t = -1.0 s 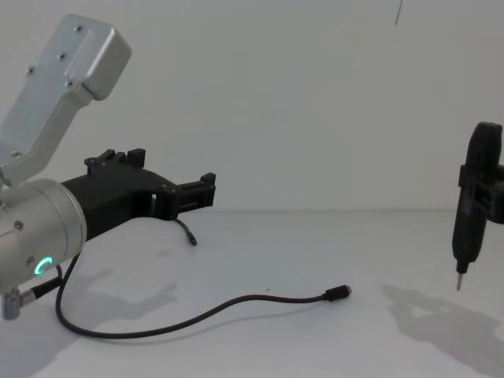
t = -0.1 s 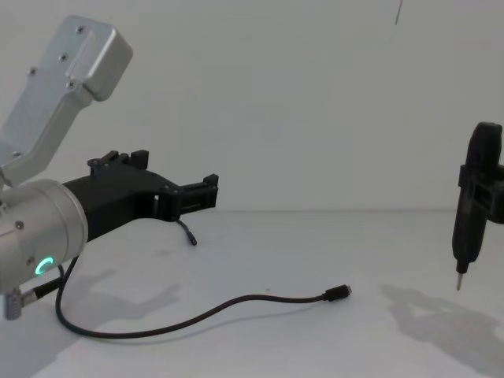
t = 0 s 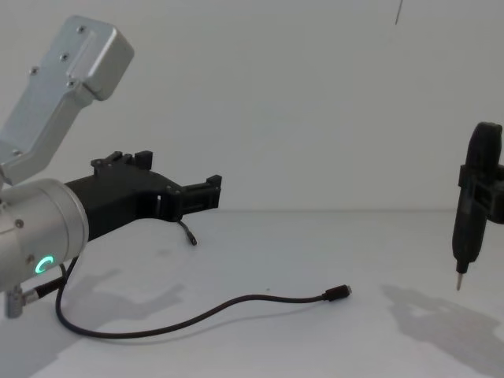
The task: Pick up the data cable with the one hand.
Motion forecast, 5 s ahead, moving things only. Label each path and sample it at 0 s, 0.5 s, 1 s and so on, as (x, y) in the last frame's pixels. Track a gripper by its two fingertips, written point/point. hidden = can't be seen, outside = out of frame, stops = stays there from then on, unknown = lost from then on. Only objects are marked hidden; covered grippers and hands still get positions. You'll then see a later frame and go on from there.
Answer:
black data cable: (180, 288) (180, 288) (180, 288) (180, 288) (180, 288) (180, 288) (180, 288) (180, 288) (179, 286) (177, 283) (182, 270)
left gripper: (216, 182)/(146, 158) (235, 202)/(171, 175) (246, 234)/(188, 202) (253, 253)/(199, 218) (259, 272)/(209, 235) (268, 289)/(220, 251) (277, 303)/(233, 267) (276, 301)/(246, 277) (266, 295)/(255, 285) (263, 286)/(258, 280) (264, 260)/(260, 254)

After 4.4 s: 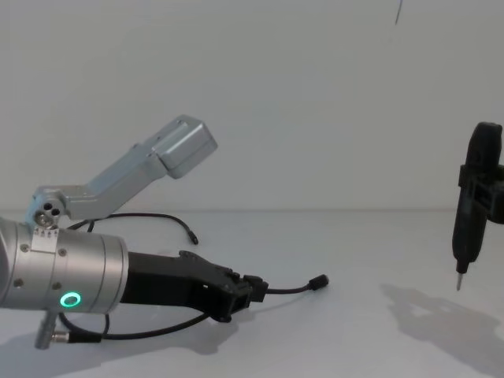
black data cable: (176, 285) (181, 272) (186, 260) (189, 250) stops
black voltage tester pen: (475, 197) (475, 197) (475, 197) (474, 194) (470, 179) (458, 155) (446, 132) (435, 120) (422, 111) (410, 108) (402, 113)
left gripper: (262, 291)/(257, 286) (264, 265)/(259, 259) (266, 238)/(261, 232) (266, 217)/(263, 211) stops
right gripper: (465, 177)/(480, 174) (465, 177)/(480, 174) (465, 177)/(480, 174) (464, 174)/(479, 171) (460, 158)/(475, 156) (450, 132)/(465, 133) (439, 107)/(454, 110) (428, 95)/(444, 99) (415, 86)/(430, 90) (403, 83)/(419, 87) (395, 88)/(411, 92)

